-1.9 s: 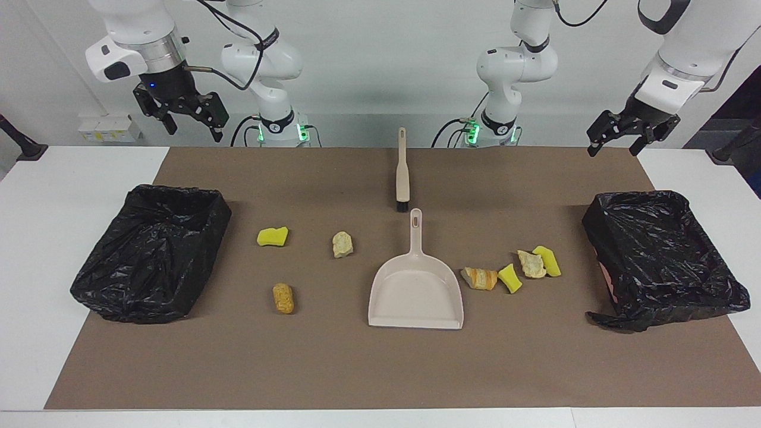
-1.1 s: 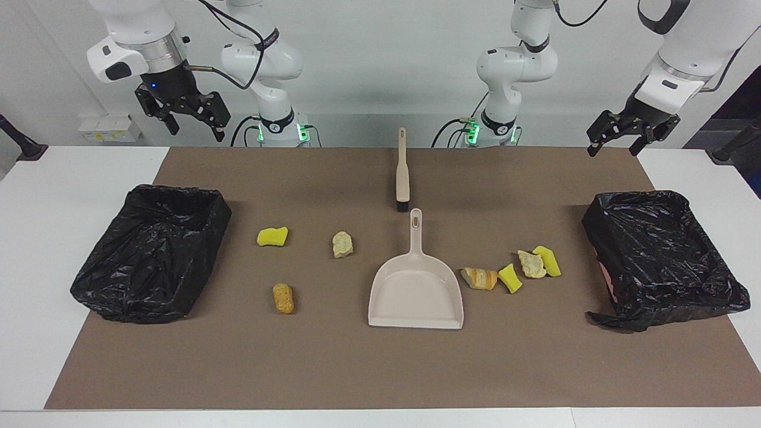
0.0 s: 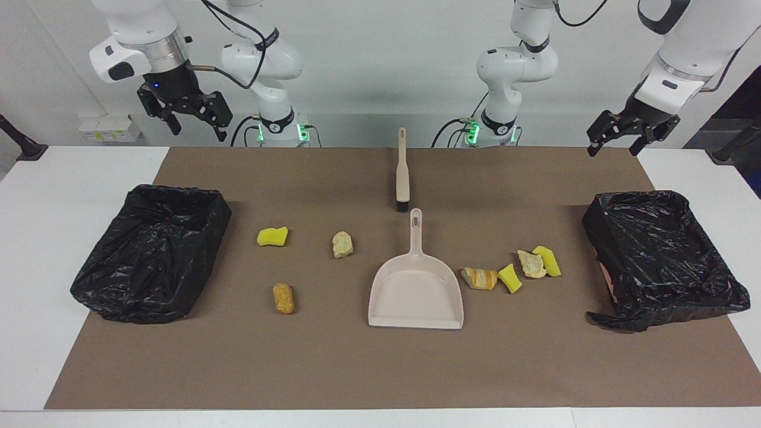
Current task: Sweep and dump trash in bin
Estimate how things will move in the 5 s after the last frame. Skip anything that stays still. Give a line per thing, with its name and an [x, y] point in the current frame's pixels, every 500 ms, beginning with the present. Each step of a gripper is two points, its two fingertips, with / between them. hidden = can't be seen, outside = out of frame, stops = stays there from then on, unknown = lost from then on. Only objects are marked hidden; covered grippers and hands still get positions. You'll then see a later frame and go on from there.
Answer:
beige hand brush: [402, 174] [402, 174] [402, 174] [402, 174] [402, 174] [402, 174] [402, 174] [402, 174] [399, 172] [409, 170] [422, 169]
robot's left gripper: [594, 153]/[632, 152] [593, 153]/[632, 152] [578, 158]/[618, 160] [530, 172]/[566, 183] [496, 167]/[528, 179] [443, 168]/[472, 179] [395, 154]/[421, 162] [388, 149]/[409, 154] [399, 154]/[406, 155] [406, 157]/[413, 158] [410, 157]/[418, 157]
robot's right gripper: [179, 132]/[221, 138] [198, 136]/[241, 141] [248, 157]/[290, 161] [312, 180]/[351, 185] [359, 201]/[396, 206] [389, 224]/[424, 228] [401, 242]/[435, 245] [406, 243]/[435, 245] [408, 245]/[433, 247] [414, 248]/[425, 248] [408, 250]/[419, 251]

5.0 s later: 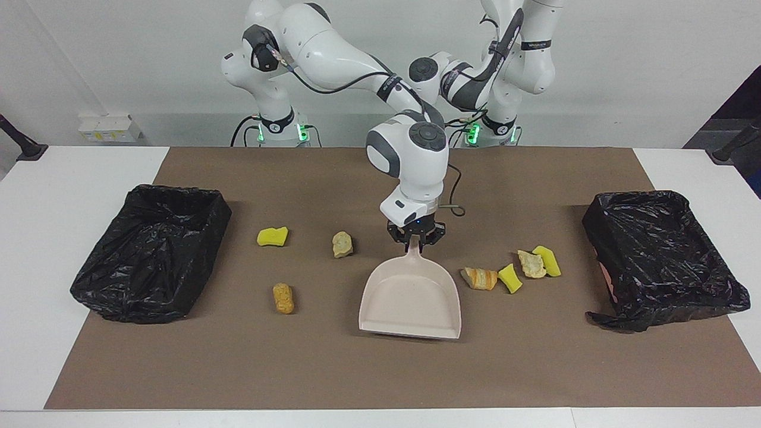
beige dustpan: [410, 289] [412, 296] [412, 304] [397, 307] [387, 294] [393, 284] [398, 276] stops
beige hand brush: [421, 169] [459, 186] [498, 203] [569, 219] [580, 243] [549, 249] [518, 247] [483, 242] [446, 237] [445, 241] [473, 245]
striped croissant piece: [479, 278] [479, 278] [479, 278] [479, 278] [479, 278] [479, 278] [464, 279] [427, 282] [402, 285] stops
yellow sponge piece: [509, 278] [509, 278] [509, 278] [509, 278] [509, 278] [508, 278] [493, 277] [456, 277] [424, 274] [424, 280] [429, 286]
pale bread piece with crust: [530, 264] [530, 264] [530, 264] [530, 264] [530, 264] [516, 262] [490, 259] [455, 258] [417, 255] [408, 254] [410, 254]
yellow sponge piece: [547, 260] [547, 260] [547, 260] [547, 260] [546, 260] [531, 258] [506, 253] [469, 251] [428, 248] [421, 253] [432, 260]
robot's left gripper: [410, 157]/[418, 157] [441, 169]/[449, 169] [489, 172]/[498, 173] [552, 191]/[561, 191] [563, 217]/[572, 216] [535, 222]/[544, 223] [511, 220]/[520, 221] [478, 217]/[487, 219] [440, 212]/[448, 214] [430, 214]/[438, 215] [456, 219]/[464, 219]
robot's right gripper: [408, 250]/[419, 251] [397, 256]/[408, 254] [374, 270]/[383, 264] [355, 281]/[361, 272] [347, 290]/[348, 280] [354, 284]/[354, 274] [360, 280]/[359, 269] stops

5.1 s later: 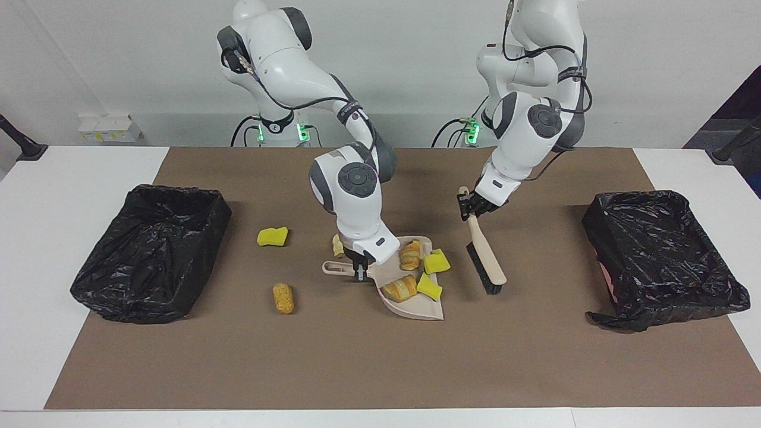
beige dustpan: [398, 277] [398, 277] [398, 277] [402, 280] [402, 285] [402, 288] [398, 285] [395, 284] [395, 284] [394, 285] [378, 286]
beige hand brush: [483, 246] [461, 247] [433, 244] [458, 251] [474, 250] [482, 256] [480, 264] [452, 260] [448, 257] [476, 238] [445, 202]
striped croissant piece: [400, 288] [400, 288] [393, 287] [396, 293] [396, 300] [396, 302] [392, 300] [389, 298] [389, 298] [388, 300] [373, 300]
yellow sponge piece: [429, 288] [429, 288] [410, 276] [439, 289] [451, 303] [454, 308] [450, 306] [426, 304] [414, 304] [413, 306] [398, 307]
pale bread piece with crust: [410, 254] [410, 254] [404, 258] [403, 264] [404, 270] [404, 272] [400, 271] [397, 269] [396, 269] [395, 271] [381, 270]
yellow sponge piece: [436, 262] [436, 262] [413, 254] [409, 256] [410, 262] [410, 264] [406, 262] [404, 260] [403, 260] [402, 262] [390, 261]
robot's left gripper: [464, 219]/[472, 219] [453, 221]/[462, 221] [418, 215]/[426, 216] [446, 224]/[455, 224] [464, 222]/[473, 221] [468, 228]/[477, 228] [470, 238]/[478, 238] [438, 233]/[447, 235] [444, 234]/[453, 235] [466, 208]/[474, 208] [435, 174]/[443, 174]
robot's right gripper: [361, 280]/[360, 270] [361, 280]/[361, 270] [361, 280]/[361, 270] [364, 283]/[364, 273] [366, 287]/[366, 277] [364, 290]/[364, 280] [360, 287]/[360, 277] [357, 286]/[357, 276] [357, 286]/[357, 276] [355, 287]/[356, 276] [336, 285]/[338, 275]

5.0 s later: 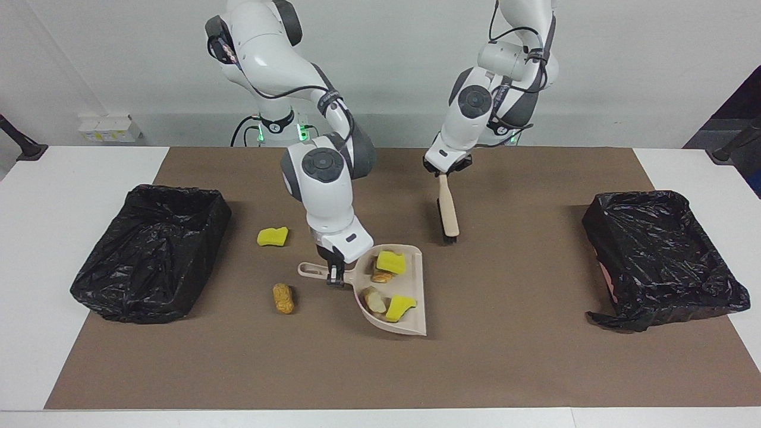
beige dustpan: [379, 287] [320, 270] [256, 253] [184, 235] [146, 226] [128, 219] [125, 212] [117, 207] stops
beige hand brush: [446, 202] [423, 187] stops
striped croissant piece: [375, 301] [308, 283] [235, 260] [162, 243] [122, 231] [103, 224] [103, 216] [141, 220] [174, 213] [182, 215] [182, 215]
yellow sponge piece: [400, 308] [336, 291] [259, 274] [185, 255] [143, 245] [126, 238] [124, 232] [138, 238] [176, 254] stops
pale bread piece with crust: [383, 271] [326, 251] [264, 234] [198, 218] [159, 209] [140, 200] [146, 197] [152, 197] [198, 216] stops
yellow sponge piece: [391, 262] [342, 247] [278, 231] [210, 215] [171, 208] [155, 204] [161, 201] [176, 215] stops
robot's left gripper: [436, 175]/[444, 175] [411, 164]/[418, 164] [409, 167]/[420, 166] [413, 178]/[440, 175] [448, 210]/[478, 208] [515, 233]/[549, 231] [562, 224]/[601, 226] [574, 207]/[615, 210] [592, 182]/[636, 186] [587, 167]/[631, 171] [589, 167]/[633, 171]
robot's right gripper: [338, 285]/[339, 275] [273, 264]/[277, 253] [205, 238]/[212, 228] [135, 219]/[143, 209] [94, 205]/[103, 195] [73, 196]/[82, 186] [72, 188]/[81, 179] [64, 181]/[73, 172] [52, 178]/[62, 168] stops

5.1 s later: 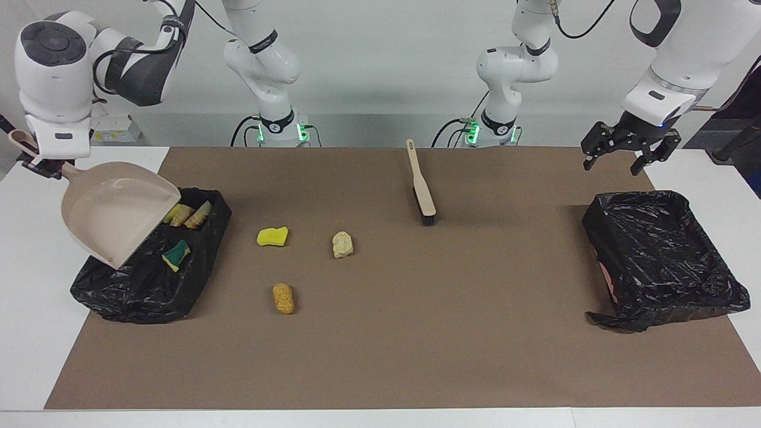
beige dustpan: [112, 208] [176, 235] [252, 254] [329, 264] [389, 268] [424, 274] [439, 276] [435, 280] stops
robot's left gripper: [589, 167]/[633, 171] [589, 167]/[633, 171] [589, 167]/[633, 171] [589, 167]/[633, 171] [589, 167]/[633, 171] [589, 167]/[633, 171] [589, 167]/[633, 171] [589, 167]/[633, 171] [589, 167]/[633, 171] [587, 168]/[630, 172] [572, 190]/[614, 195]
robot's right gripper: [55, 176]/[66, 167] [130, 200]/[143, 193] [220, 212]/[234, 208] [315, 219]/[328, 218] [378, 224]/[390, 224] [412, 234]/[424, 234] [425, 236]/[437, 236] [424, 241]/[436, 241] [424, 245]/[435, 245] [423, 240]/[444, 240] [404, 198]/[431, 198]

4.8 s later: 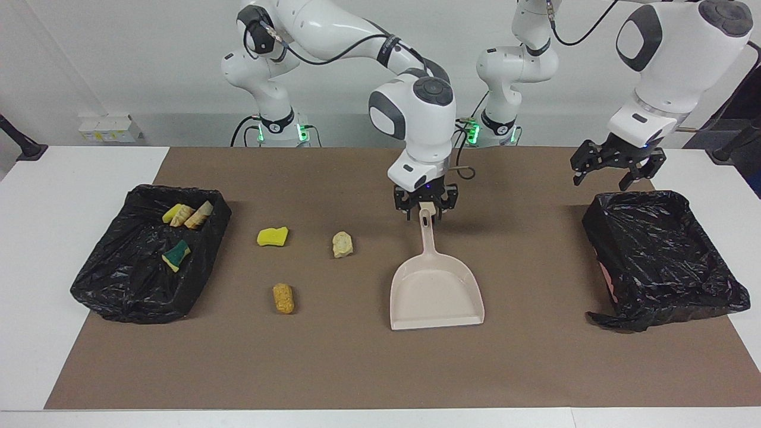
beige dustpan: [435, 283] [435, 283] [435, 283] [435, 283] [435, 283] [435, 283] [435, 283] [435, 284] [477, 282] [490, 261] [480, 241]
beige hand brush: [421, 187] [421, 187] [421, 187] [420, 186] [416, 183] [396, 174] [358, 168] [302, 178] [268, 191] [262, 209] [282, 227]
yellow sponge piece: [272, 237] [272, 237] [272, 237] [272, 237] [272, 237] [272, 237] [272, 237] [272, 237] [272, 237] [274, 237] [295, 243]
robot's left gripper: [580, 181]/[622, 186] [553, 210]/[593, 216] [507, 249]/[544, 255] [487, 248]/[524, 254] [434, 246]/[469, 251] [410, 241]/[442, 245] [414, 235]/[440, 237] [424, 234]/[435, 235] [480, 227]/[491, 231] [526, 214]/[535, 222] [529, 204]/[536, 214]
robot's right gripper: [410, 220]/[439, 220] [399, 163]/[423, 162] [404, 156]/[423, 154] [405, 162]/[422, 160] [410, 161]/[417, 161] [396, 150]/[404, 150] [362, 140]/[369, 142] [318, 148]/[325, 152] [283, 161]/[290, 165] [278, 180]/[285, 183] [293, 199]/[301, 202]

